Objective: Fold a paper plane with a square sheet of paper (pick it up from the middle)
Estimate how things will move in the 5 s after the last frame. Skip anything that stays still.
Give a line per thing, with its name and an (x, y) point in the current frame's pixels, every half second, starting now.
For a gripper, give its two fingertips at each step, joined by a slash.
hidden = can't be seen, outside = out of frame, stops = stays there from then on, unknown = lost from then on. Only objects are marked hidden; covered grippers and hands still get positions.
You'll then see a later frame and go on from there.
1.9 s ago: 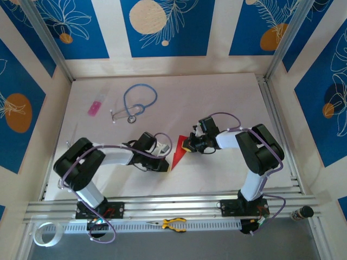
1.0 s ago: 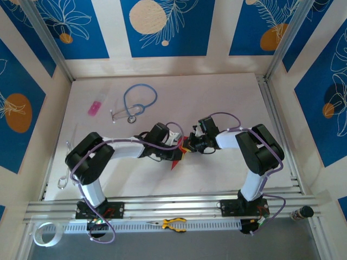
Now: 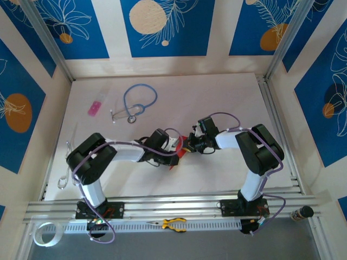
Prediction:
robot's left gripper: (178, 163)/(179, 163) (172, 169)/(172, 169) (165, 169)/(165, 169) (180, 154)/(181, 154) (180, 156)/(180, 156) (179, 156)/(179, 157) (179, 157)/(179, 157) (179, 157)/(179, 157) (179, 157)/(179, 157) (178, 158)/(178, 158) (184, 151)/(184, 151)
robot's right gripper: (183, 147)/(183, 147) (183, 147)/(183, 147) (183, 147)/(183, 147) (183, 147)/(183, 147) (184, 146)/(185, 147) (186, 144)/(187, 145) (187, 146)/(188, 146) (197, 137)/(198, 137) (187, 138)/(187, 138) (191, 144)/(191, 144) (191, 144)/(191, 144)

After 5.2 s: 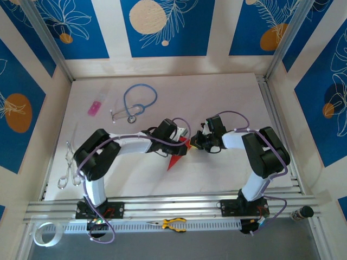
robot's left gripper: (187, 153)/(187, 153) (184, 158)/(185, 158) (178, 163)/(179, 163) (168, 171)/(169, 172) (169, 163)/(170, 164) (175, 162)/(175, 162) stops
robot's right gripper: (191, 144)/(191, 144) (191, 144)/(191, 144) (190, 145)/(190, 145) (190, 145)/(190, 145) (190, 145)/(190, 145) (190, 145)/(190, 145) (180, 153)/(180, 153) (185, 150)/(186, 150) (196, 141)/(196, 141) (199, 134)/(199, 134) (194, 140)/(194, 140)

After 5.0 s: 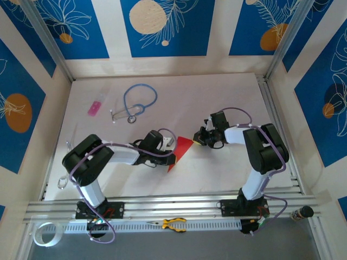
robot's left gripper: (175, 161)/(175, 161) (175, 162)/(177, 162) (166, 155)/(168, 155) (169, 157)/(172, 157) (169, 158)/(173, 157) (171, 158)/(174, 158) (173, 158)/(175, 157) (173, 157)/(176, 156) (171, 149)/(175, 148) (172, 150)/(175, 149) (174, 149)/(175, 149)
robot's right gripper: (194, 140)/(194, 140) (195, 132)/(196, 132) (187, 145)/(189, 146) (185, 151)/(187, 152) stops

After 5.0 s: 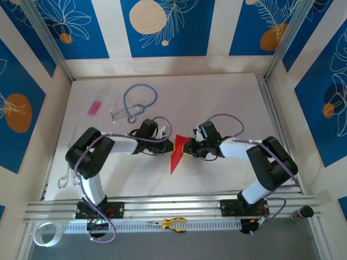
robot's left gripper: (174, 149)/(175, 149) (172, 147)/(172, 147) (171, 148)/(171, 148) (171, 148)/(171, 148) (171, 148)/(171, 148) (166, 148)/(173, 149) (165, 152)/(171, 153) (166, 154)/(170, 154) (166, 156)/(172, 157) stops
robot's right gripper: (184, 150)/(186, 151) (179, 145)/(184, 148) (175, 144)/(180, 146) (176, 146)/(180, 148) (181, 150)/(182, 150) (181, 149)/(181, 149) stops

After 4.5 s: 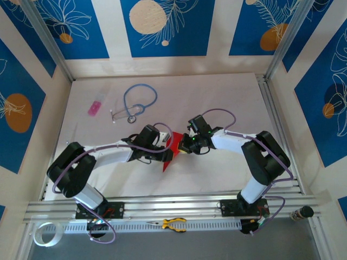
red paper plane: (173, 148) (173, 148) (173, 148) (173, 148) (171, 147) (165, 142) (163, 141) stops
robot's left gripper: (166, 156)/(172, 157) (168, 155)/(173, 156) (168, 156)/(171, 156) (169, 156)/(172, 157) (169, 157)/(170, 157) (163, 149)/(164, 149) (160, 149)/(161, 150) (159, 151)/(162, 151) (159, 151)/(164, 151) stops
robot's right gripper: (180, 149)/(180, 149) (179, 148)/(179, 148) (179, 148)/(179, 148) (179, 148)/(179, 148) (179, 148)/(180, 149) (190, 144)/(194, 146) (193, 146)/(197, 149) (192, 147)/(196, 150) (192, 148)/(196, 150) (194, 146)/(198, 149) (196, 145)/(200, 148)

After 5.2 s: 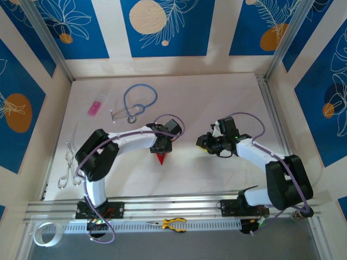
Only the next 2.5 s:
robot's left gripper: (157, 149)/(165, 148) (154, 140)/(164, 140) (111, 129)/(131, 128) (94, 129)/(114, 128) (100, 126)/(119, 126) (100, 126)/(119, 126)
robot's right gripper: (197, 144)/(200, 147) (205, 137)/(211, 140) (228, 118)/(239, 121) (221, 130)/(230, 130) (221, 120)/(239, 121) (222, 120)/(240, 120)

